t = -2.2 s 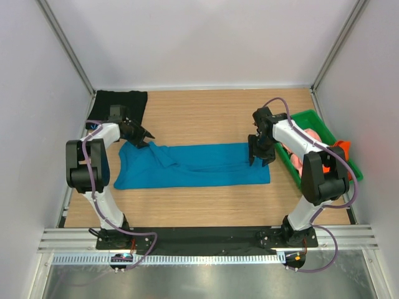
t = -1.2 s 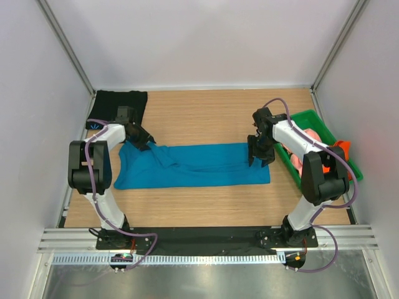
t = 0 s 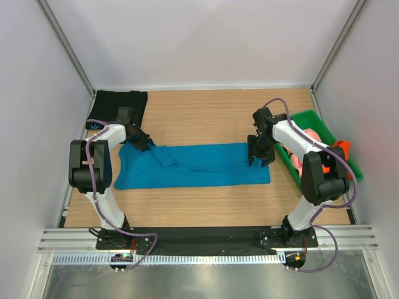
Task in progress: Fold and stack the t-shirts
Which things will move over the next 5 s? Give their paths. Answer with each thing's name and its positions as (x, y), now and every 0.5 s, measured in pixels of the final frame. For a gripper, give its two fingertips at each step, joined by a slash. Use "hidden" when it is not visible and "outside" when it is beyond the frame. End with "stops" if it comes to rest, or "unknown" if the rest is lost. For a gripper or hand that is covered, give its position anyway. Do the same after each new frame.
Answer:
robot's left gripper: (151, 148)/(153, 145) (152, 148)/(152, 148) (150, 148)/(150, 148) (147, 163)/(147, 162) (138, 167)/(146, 161) (143, 160)/(148, 155) (143, 163)/(148, 159) (143, 163)/(148, 159) (143, 163)/(148, 159) (142, 163)/(147, 159) (136, 153)/(145, 147)
robot's right gripper: (250, 165)/(261, 166) (250, 166)/(261, 167) (249, 167)/(261, 168) (247, 168)/(258, 169) (193, 151)/(200, 153) (166, 162)/(173, 165) (165, 165)/(170, 167) (166, 164)/(169, 166) (171, 167)/(171, 167) (174, 166)/(174, 166) (179, 171)/(184, 172)

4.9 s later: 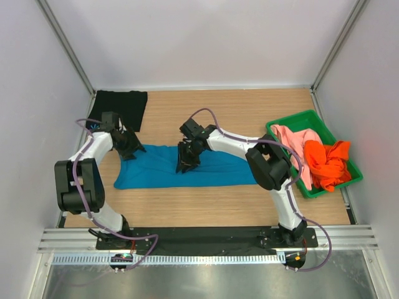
blue t-shirt: (192, 166) (192, 166) (192, 166) (192, 166) (194, 166) (199, 168) (205, 172) (211, 174) (210, 167) (205, 156) (200, 152)
robot's left gripper: (137, 157)/(145, 151) (145, 150)/(148, 147) (142, 159)/(151, 151) (144, 161)/(155, 154) (148, 167)/(161, 162) (164, 158)/(176, 156) (178, 139)/(191, 139) (175, 147)/(189, 142) (184, 151)/(197, 147) (173, 125)/(185, 125) (166, 118)/(181, 116)
robot's right gripper: (178, 171)/(182, 172) (178, 160)/(183, 161) (198, 152)/(212, 149) (208, 158)/(223, 151) (217, 165)/(231, 159) (222, 186)/(239, 183) (210, 182)/(228, 177) (238, 167)/(258, 165) (243, 173)/(263, 170) (234, 177)/(254, 174) (226, 174)/(242, 172)

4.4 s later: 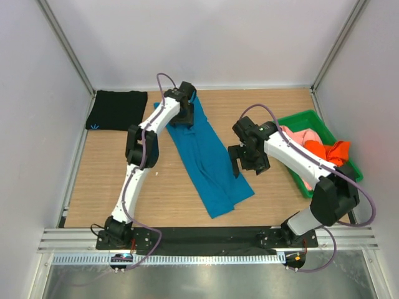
blue t-shirt: (205, 156) (200, 152) (198, 151) (195, 164) (196, 166) (196, 166) (195, 158) stops
robot's left gripper: (176, 127)/(188, 127) (168, 118)/(182, 117) (151, 150)/(167, 146) (146, 171)/(161, 165) (149, 179)/(163, 172) (151, 185)/(164, 178) (156, 187)/(169, 182) (166, 196)/(178, 192) (170, 203)/(178, 199) (175, 205)/(181, 202) (176, 202)/(182, 199)
robot's right gripper: (236, 177)/(256, 174) (226, 174)/(242, 172) (233, 179)/(238, 179) (223, 207)/(228, 207) (204, 171)/(217, 171) (197, 138)/(208, 135) (196, 123)/(206, 121) (193, 121)/(205, 120) (187, 134)/(192, 134) (191, 139)/(195, 140) (195, 151)/(203, 152)

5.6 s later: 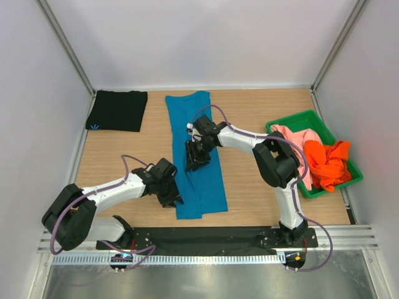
robot's left gripper: (176, 205)/(182, 202) (176, 205)/(182, 202) (176, 205)/(182, 202) (176, 205)/(183, 202) (176, 205)/(182, 202) (176, 205)/(183, 202) (175, 202)/(185, 196) (173, 213)/(182, 208) (178, 214)/(185, 208) (172, 213)/(179, 209) (180, 211)/(184, 209)
robot's right gripper: (187, 170)/(193, 170) (186, 172)/(191, 172) (186, 172)/(191, 172) (185, 171)/(189, 171) (192, 171)/(192, 171) (198, 171)/(199, 170) (204, 165)/(212, 164) (222, 198)/(233, 198) (222, 205)/(230, 206) (222, 206)/(229, 207) (223, 206)/(226, 206)

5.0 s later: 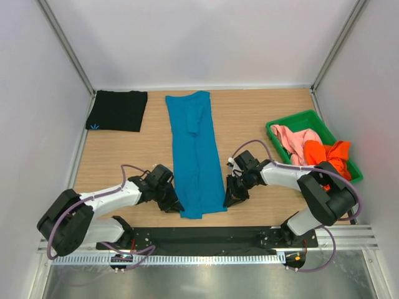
blue t-shirt: (196, 155) (196, 155) (192, 146) (190, 140) (190, 137) stops
robot's left gripper: (181, 211)/(183, 209) (177, 214)/(177, 214) (171, 196)/(171, 196) (170, 145)/(170, 145) (176, 140)/(176, 140) (173, 139)/(173, 139) (171, 133)/(177, 130) (154, 133)/(163, 129) (149, 165)/(159, 160) (147, 169)/(157, 165) (150, 169)/(161, 164)
robot's right gripper: (224, 206)/(226, 206) (226, 211)/(226, 211) (214, 192)/(214, 192) (210, 148)/(210, 148) (212, 138)/(212, 138) (210, 141)/(210, 141) (210, 136)/(212, 137) (213, 130)/(220, 132) (190, 154)/(199, 154) (187, 144)/(197, 144) (197, 122)/(207, 123)

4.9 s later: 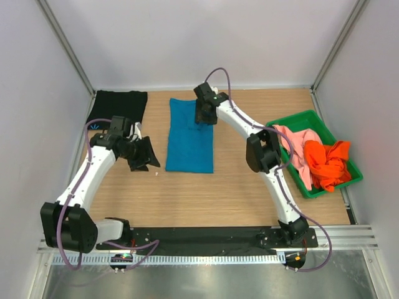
blue t-shirt: (190, 136) (190, 136) (191, 136) (196, 142) (202, 151) stops
robot's left gripper: (150, 169)/(160, 165) (169, 164)/(172, 162) (171, 172)/(174, 170) (172, 190)/(175, 188) (180, 166)/(185, 164) (186, 155)/(189, 153) (184, 153)/(187, 151) (185, 145)/(189, 143) (188, 184)/(190, 182) (189, 187)/(190, 186) (188, 187)/(189, 187)
robot's right gripper: (197, 124)/(207, 124) (197, 148)/(200, 149) (204, 166)/(205, 166) (211, 178)/(212, 178) (217, 170)/(223, 172) (220, 153)/(221, 154) (224, 148)/(225, 149) (224, 148)/(227, 149) (206, 181)/(206, 181) (201, 188)/(201, 188) (208, 189)/(208, 189)

